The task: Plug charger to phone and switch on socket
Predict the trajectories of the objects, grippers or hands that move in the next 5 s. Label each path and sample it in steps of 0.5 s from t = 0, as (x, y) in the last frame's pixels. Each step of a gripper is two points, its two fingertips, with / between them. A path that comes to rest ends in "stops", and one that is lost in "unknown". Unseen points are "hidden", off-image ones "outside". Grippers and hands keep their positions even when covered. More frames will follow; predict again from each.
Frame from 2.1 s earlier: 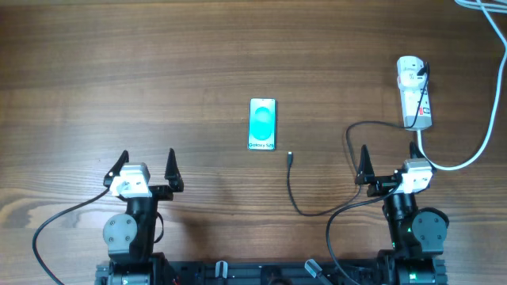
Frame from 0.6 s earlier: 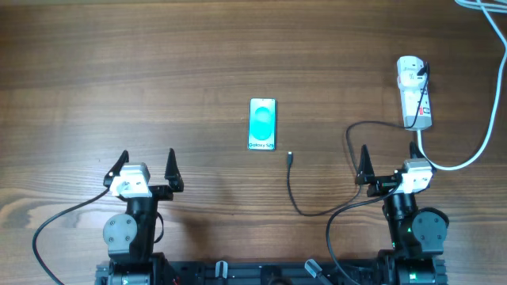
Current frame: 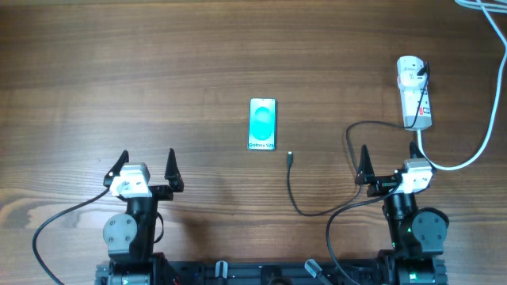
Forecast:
robot's left gripper: (128, 152)/(171, 150) (128, 152)/(171, 150) (141, 150)/(176, 148) (141, 145)/(176, 138) (163, 128)/(195, 123) (155, 121)/(192, 108) (156, 127)/(192, 113) (156, 131)/(193, 116) (160, 135)/(196, 120) (199, 118)/(242, 107) (242, 107)/(281, 104)

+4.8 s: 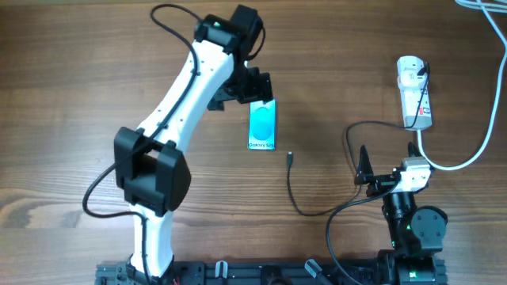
blue-screen Galaxy phone: (262, 124) (262, 124) (262, 124) (262, 124) (262, 126) (262, 130) (277, 126) (286, 95) (254, 70) (247, 65) (242, 62)
robot's left gripper: (226, 108)/(265, 102) (244, 123)/(280, 123) (249, 126)/(284, 125) (245, 130)/(280, 130) (248, 129)/(276, 129) (247, 133)/(271, 133) (272, 136)/(299, 132) (283, 108)/(295, 85) (245, 81)/(248, 50) (240, 76)/(240, 43) (244, 77)/(244, 45)

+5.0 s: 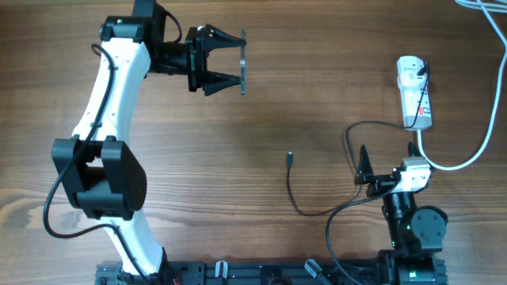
blue-screen Galaxy phone: (242, 62) (242, 62) (242, 62) (242, 62) (242, 64) (242, 66) (242, 66) (240, 71) (238, 75) hidden hidden
robot's left gripper: (244, 77)/(244, 45) (244, 77)/(244, 45) (244, 77)/(244, 45) (244, 77)/(244, 45) (243, 79)/(244, 46) (243, 82)/(244, 49) (243, 81)/(244, 48) (236, 89)/(244, 63) (235, 90)/(244, 65) (260, 98)/(273, 72) (266, 93)/(277, 66)
robot's right gripper: (363, 147)/(407, 144) (363, 147)/(407, 144) (363, 147)/(407, 144) (363, 147)/(407, 144) (363, 147)/(407, 144) (365, 145)/(404, 145) (351, 151)/(375, 141) (322, 134)/(342, 118) (282, 116)/(313, 109) (250, 91)/(291, 99) (254, 82)/(284, 88)

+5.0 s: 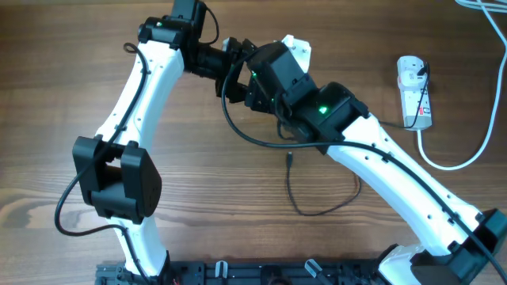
blue-screen Galaxy phone: hidden hidden hidden hidden hidden (288, 74) (286, 74) (283, 74) (282, 74) (283, 78) (204, 101)
robot's left gripper: (266, 93)/(277, 66) (267, 92)/(278, 64) (268, 92)/(279, 63) (269, 91)/(279, 63) (268, 93)/(279, 60) (268, 92)/(282, 52) (275, 83)/(281, 50) (277, 75)/(280, 58) (276, 75)/(280, 60) (275, 71)/(276, 70) (196, 93)/(196, 93)
robot's right gripper: (254, 82)/(284, 88) (257, 80)/(277, 83) (262, 80)/(275, 82) (268, 78)/(275, 79) (272, 79)/(274, 79) (282, 73)/(282, 74) (280, 74)/(280, 76) (278, 74)/(278, 75) (277, 75)/(277, 77) (283, 51)/(290, 98) (285, 109)/(329, 115)

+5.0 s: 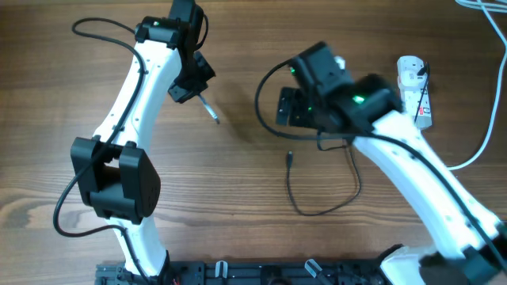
blue-screen Galaxy phone: (204, 101) (193, 109) (181, 116) (181, 116) (181, 116) (181, 116) (181, 116) (211, 96) (247, 70) (257, 89) (262, 95)
black charging cable: (351, 153) (351, 153) (351, 153) (351, 153) (351, 153) (351, 153) (351, 153) (343, 151) (333, 149) (329, 145) (328, 143)
robot's left gripper: (196, 93)/(196, 93) (167, 97)/(167, 97) (174, 109)/(175, 109) (175, 108)/(175, 108) (175, 108)/(175, 108) (175, 108)/(175, 108) (175, 108)/(175, 108) (227, 87)/(227, 87) (249, 65)/(249, 65) (259, 82)/(260, 82) (264, 88)/(264, 88)
robot's right gripper: (285, 109)/(329, 115) (278, 160)/(311, 163) (282, 166)/(301, 169) (287, 165)/(295, 166) (288, 165)/(295, 166) (286, 169)/(293, 170) (289, 169)/(291, 170) (271, 170)/(272, 170) (262, 165)/(262, 165) (258, 158)/(259, 158) (256, 155)/(257, 155)

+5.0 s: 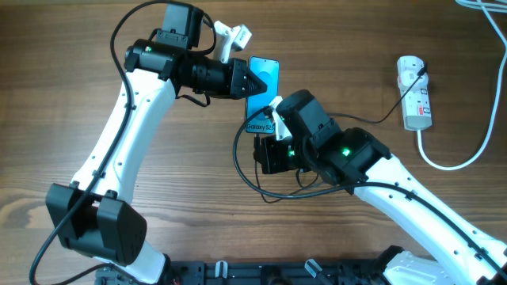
robot's left gripper: (264, 88)/(264, 88) (263, 86)/(263, 86) (264, 85)/(264, 85) (264, 85)/(264, 85) (263, 85)/(263, 85) (264, 83)/(264, 83) (263, 83)/(264, 83) (263, 83)/(264, 83) (262, 84)/(262, 84) (261, 83)/(262, 83) (254, 85)/(254, 85)
robot's right gripper: (256, 155)/(257, 155) (255, 157)/(255, 157) (255, 152)/(255, 152) (256, 153)/(256, 153) (257, 152)/(257, 152) (257, 152)/(257, 152) (257, 152)/(258, 152) (257, 150)/(258, 150) (256, 148)/(257, 148) (257, 145)/(257, 145) (257, 152)/(294, 149)

